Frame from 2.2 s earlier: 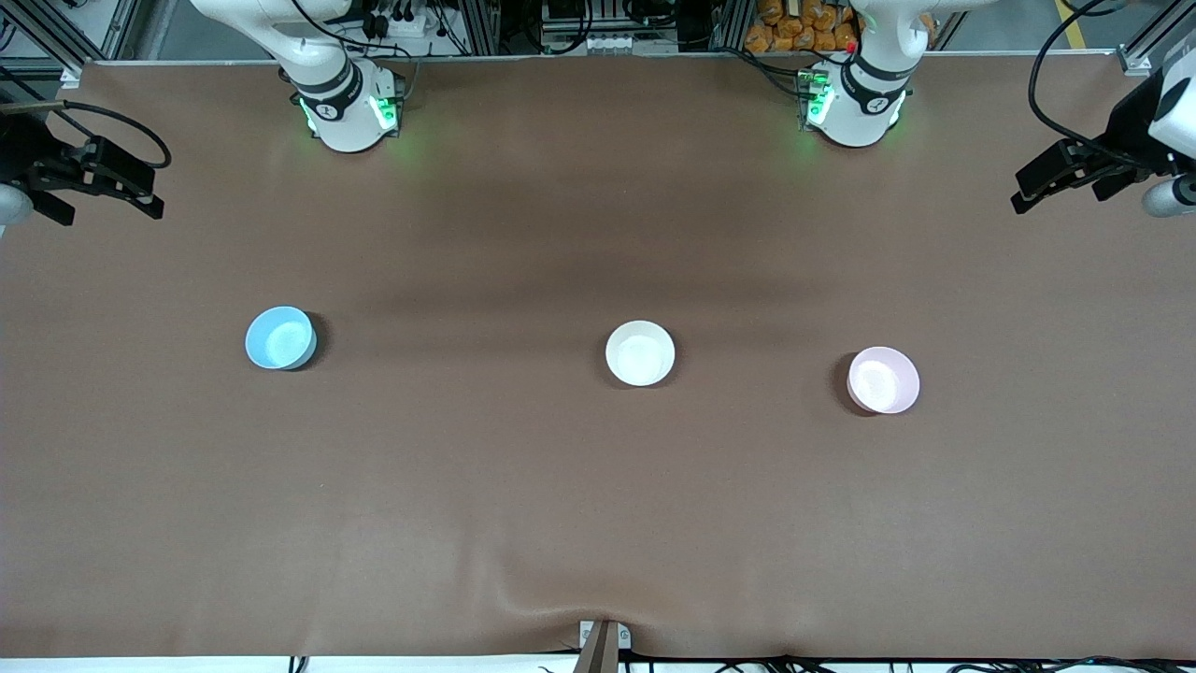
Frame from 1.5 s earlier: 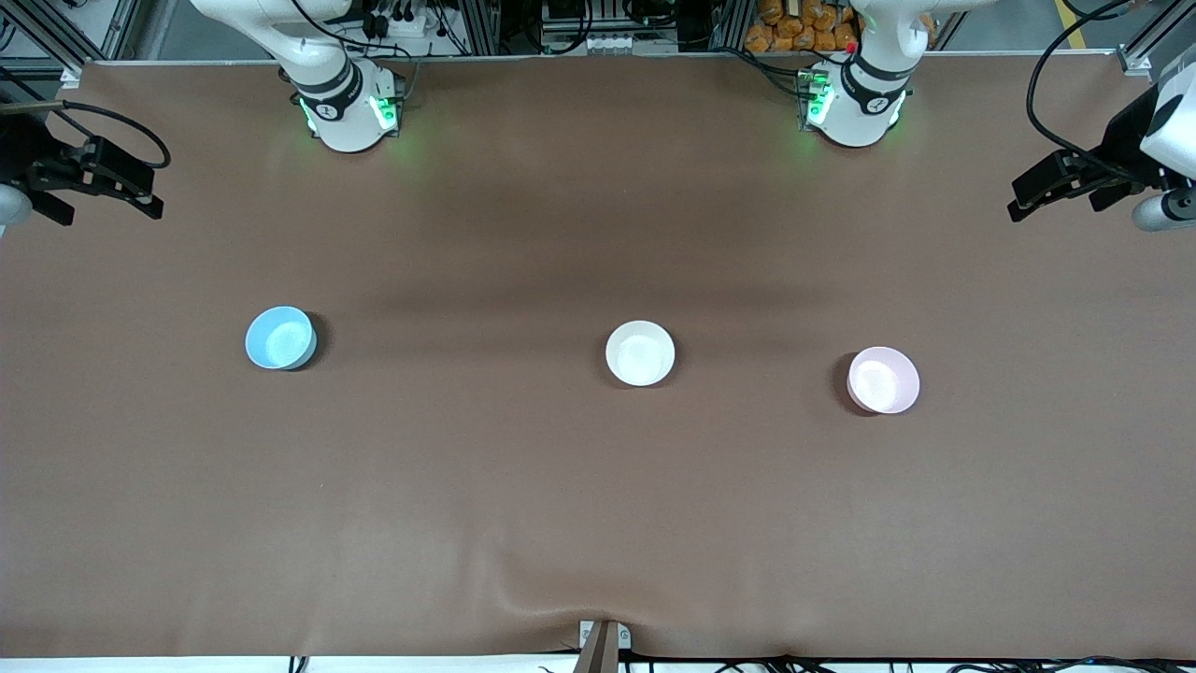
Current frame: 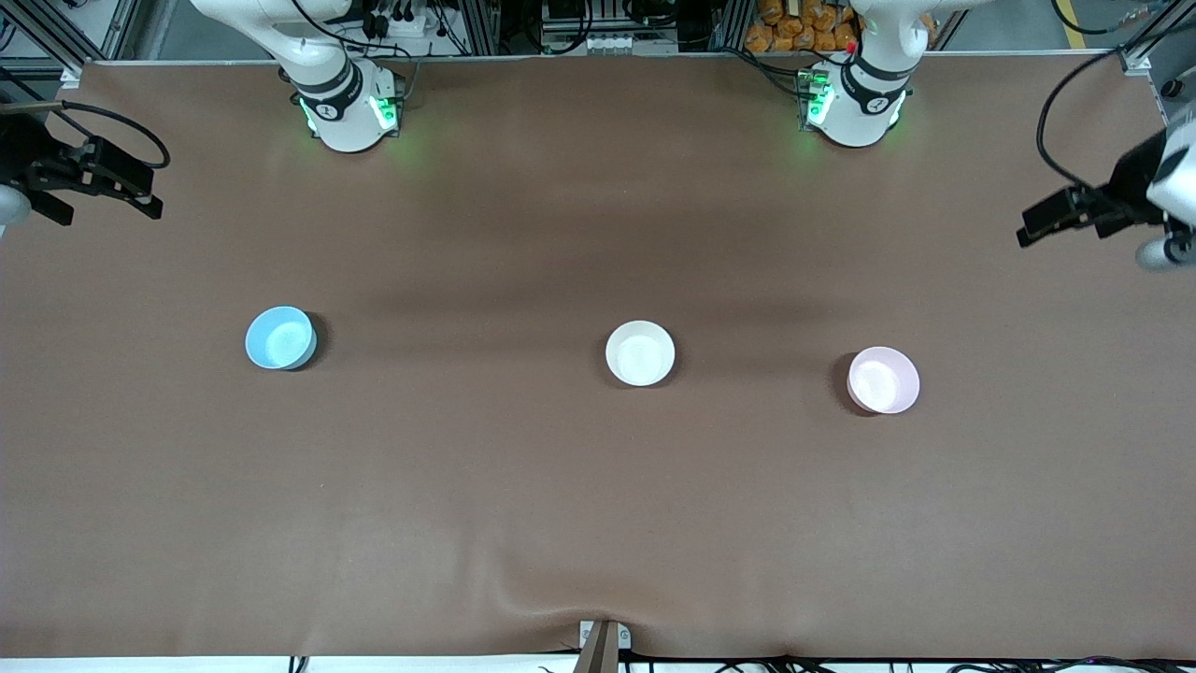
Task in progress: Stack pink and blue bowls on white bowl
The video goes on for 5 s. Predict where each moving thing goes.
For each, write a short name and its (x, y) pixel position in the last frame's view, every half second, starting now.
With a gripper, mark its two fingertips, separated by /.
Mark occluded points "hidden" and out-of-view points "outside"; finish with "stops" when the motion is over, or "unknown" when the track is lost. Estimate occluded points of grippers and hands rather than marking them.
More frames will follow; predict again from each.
pink bowl: (882, 380) (882, 380) (882, 380) (882, 380) (874, 385) (823, 383) (713, 365) (651, 345) (641, 340) stops
robot's left gripper: (1023, 241)/(1094, 232) (972, 333)/(1029, 323) (938, 366)/(985, 361) (910, 384)/(945, 380) (903, 387)/(911, 386) (870, 391)/(871, 391) (719, 361)/(721, 361) (680, 344)/(682, 344) (671, 338)/(673, 338) (662, 344)/(675, 343) (765, 377)/(819, 368)

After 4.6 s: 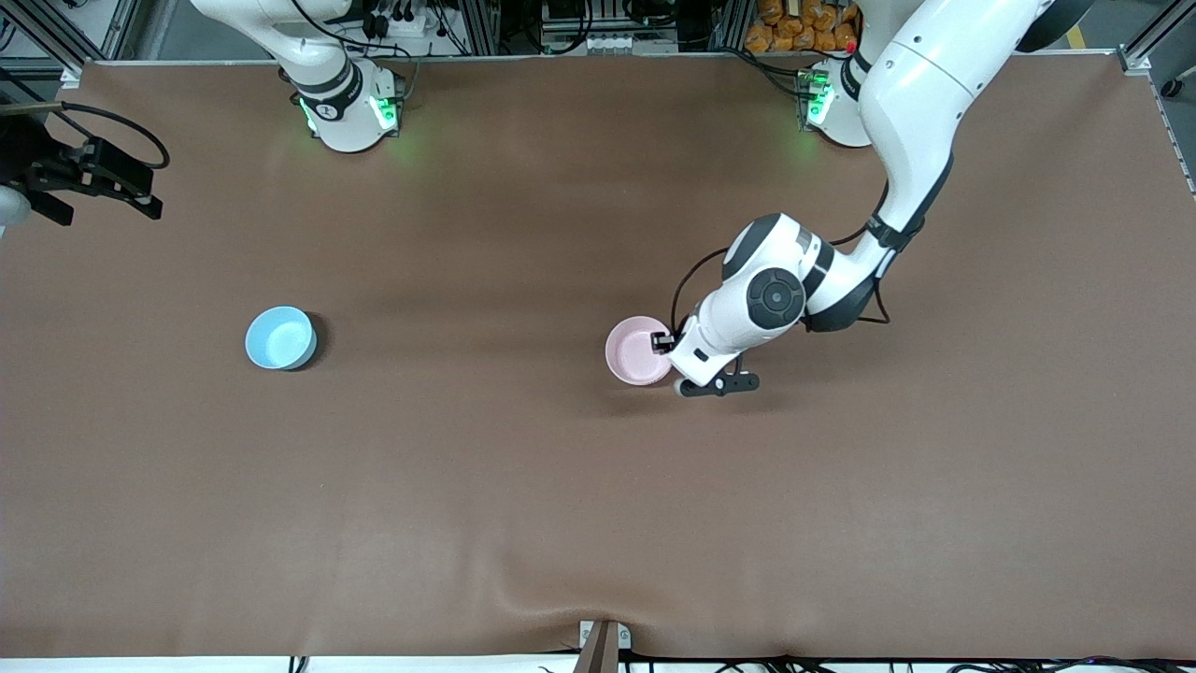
blue bowl: (280, 338) (280, 338) (280, 338) (280, 338) (280, 338) (280, 338) (280, 338) (289, 338) (316, 340) (408, 348) (537, 336)
robot's left gripper: (662, 349)/(685, 347) (841, 376)/(902, 364) (968, 298)/(1042, 282) (1012, 272)/(1086, 260) (1015, 264)/(1087, 253) (1018, 260)/(1090, 249) (1023, 255)/(1096, 244) (1027, 262)/(1099, 249) stops
robot's right gripper: (75, 217)/(157, 211) (73, 219)/(155, 214) (80, 264)/(155, 263) (117, 304)/(182, 307) (160, 329)/(213, 330) (210, 336)/(250, 333) (229, 340)/(255, 338) (246, 339)/(247, 339) (275, 339)/(275, 338) (365, 348)/(366, 348) (512, 321)/(513, 322)

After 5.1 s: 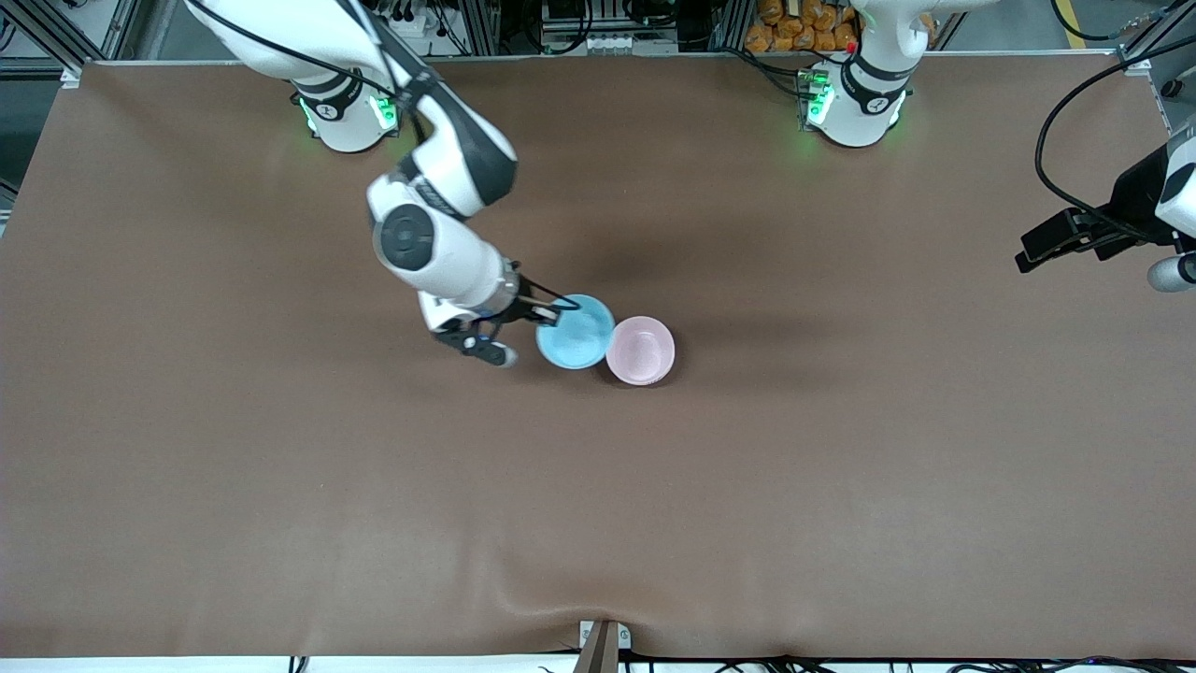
blue bowl: (576, 331) (627, 340) (631, 343) (634, 348) stops
robot's left gripper: (1022, 266)/(1094, 254) (1021, 267)/(1092, 254) (1020, 267)/(1091, 255) (1020, 267)/(1091, 255) (1022, 270)/(1093, 257) (1025, 271)/(1095, 259) (1029, 267)/(1100, 254) (1024, 245)/(1097, 234) (995, 229)/(1071, 222) stops
robot's right gripper: (543, 319)/(544, 320) (599, 324)/(600, 324) (602, 327)/(603, 327) (607, 331)/(608, 331) (606, 338)/(609, 339) (582, 338)/(618, 360) (488, 406)/(534, 433) (343, 441)/(389, 476) (207, 397)/(264, 427) (106, 286)/(189, 293) (95, 231)/(182, 233)

